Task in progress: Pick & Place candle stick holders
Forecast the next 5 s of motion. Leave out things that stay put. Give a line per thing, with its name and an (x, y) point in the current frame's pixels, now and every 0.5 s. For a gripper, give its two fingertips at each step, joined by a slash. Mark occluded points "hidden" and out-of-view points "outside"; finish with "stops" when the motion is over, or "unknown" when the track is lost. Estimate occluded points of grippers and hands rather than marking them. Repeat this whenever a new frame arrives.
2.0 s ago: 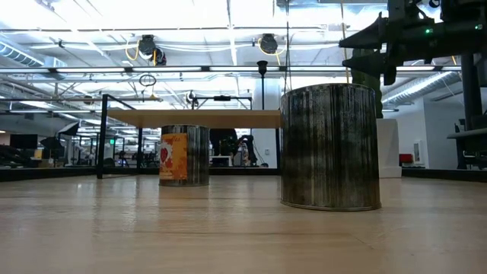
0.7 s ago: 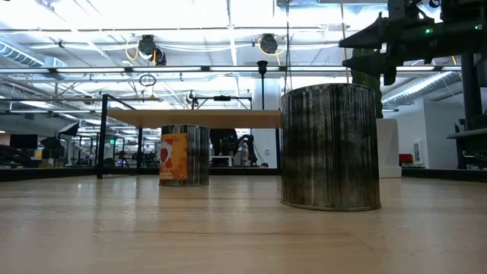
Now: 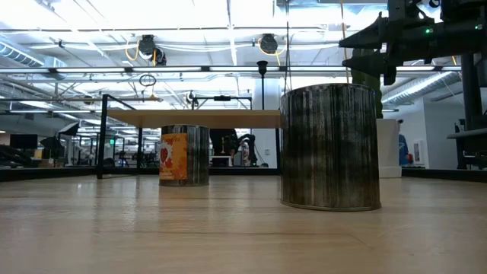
black candlestick holder: hidden hidden hidden (127, 21) (180, 24) (217, 33) (223, 58) (223, 73) (224, 80) (225, 83) (225, 84)
robot's left gripper: outside outside outside outside outside outside (210, 31)/(210, 31) (210, 51)/(210, 51) (212, 57)/(212, 56) stops

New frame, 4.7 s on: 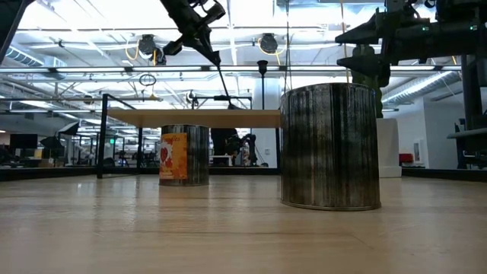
robot's left gripper: (212, 60)/(213, 59) (212, 60)/(212, 59) (209, 62)/(211, 61) (212, 61)/(214, 59) (212, 61)/(217, 57) (212, 61)/(220, 56) (216, 59)/(223, 53) (188, 39)/(194, 33) (161, 14)/(167, 7) (154, 24)/(158, 14) (132, 39)/(134, 27)
robot's right gripper: (334, 40)/(336, 61) (334, 40)/(336, 61) (334, 40)/(336, 61) (334, 38)/(336, 60) (334, 38)/(336, 60) (334, 39)/(336, 60) (334, 39)/(336, 60) (337, 32)/(337, 53) (345, 17)/(338, 38) (345, 17)/(338, 41) (344, 15)/(338, 37)

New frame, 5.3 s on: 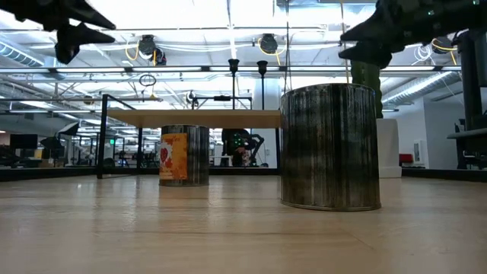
black candlestick holder: hidden hidden hidden hidden hidden hidden hidden hidden hidden (347, 94) (314, 47)
robot's left gripper: (116, 41)/(116, 29) (110, 65)/(110, 54) (109, 63)/(109, 52) (118, 52)/(113, 41) (116, 69)/(110, 58) (115, 70)/(109, 59) (114, 71)/(109, 60) stops
robot's right gripper: (340, 38)/(338, 55) (342, 44)/(345, 57) (342, 63)/(350, 75) (347, 76)/(357, 86) (346, 87)/(359, 97) (348, 93)/(357, 100) (347, 101)/(356, 106) (352, 104)/(353, 104) (350, 95)/(350, 95) (359, 66)/(359, 66) (349, 8)/(349, 8)

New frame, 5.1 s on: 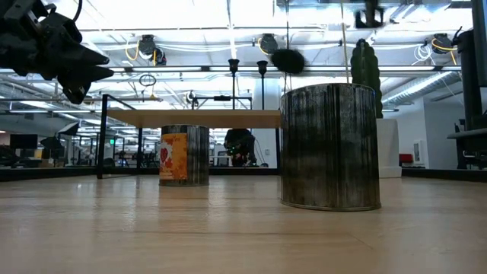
black candlestick holder: (306, 35) (252, 6) (250, 25) (260, 54) (265, 71) (265, 72) (269, 74) (269, 75) (267, 76) stops
robot's right gripper: outside outside outside (281, 30)/(281, 30) (280, 40)/(280, 40) (281, 42)/(281, 42) (280, 42)/(281, 44) (277, 41)/(278, 43) (276, 42)/(276, 43) (284, 65)/(284, 65) (272, 89)/(272, 89)

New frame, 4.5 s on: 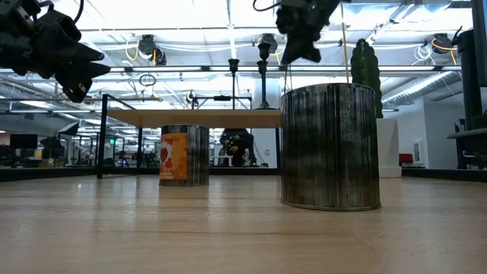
robot's left gripper: (110, 71)/(103, 59) (110, 71)/(103, 59) (110, 71)/(103, 59) (110, 71)/(103, 59) (110, 71)/(103, 59) (110, 71)/(103, 59) (110, 71)/(103, 59) (110, 71)/(103, 59) (110, 71)/(103, 59) (112, 62)/(104, 50) (113, 55)/(106, 41)
robot's right gripper: (284, 65)/(284, 65) (272, 89)/(272, 89) (275, 92)/(276, 92) (272, 95)/(272, 95) (269, 102)/(269, 102) (269, 102)/(269, 102) (267, 102)/(267, 102) (263, 104)/(263, 104) (263, 103)/(263, 103) (287, 64)/(287, 64) (322, 44)/(322, 44)

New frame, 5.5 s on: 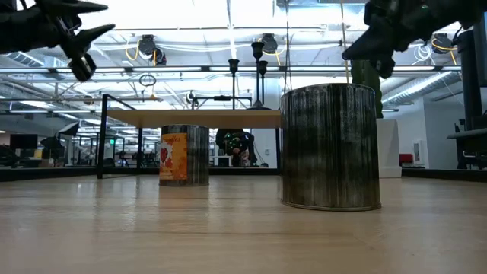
small metal can with orange label: (184, 155) (184, 155) (184, 155) (184, 155) (184, 155) (184, 155) (184, 155) (187, 155) (191, 155) (195, 155) (199, 137)
robot's left gripper: (116, 25)/(108, 9) (143, 25)/(138, 6) (156, 34)/(160, 18) (187, 35)/(192, 18) (164, 86)/(173, 78) (169, 103)/(176, 98) (160, 132)/(181, 122) (157, 141)/(179, 132) (158, 145)/(180, 137) (170, 155)/(185, 149) (181, 151)/(182, 151)
robot's right gripper: (342, 55)/(342, 55) (351, 55)/(351, 55) (361, 58)/(361, 58) (368, 50)/(368, 50) (367, 56)/(367, 56) stops

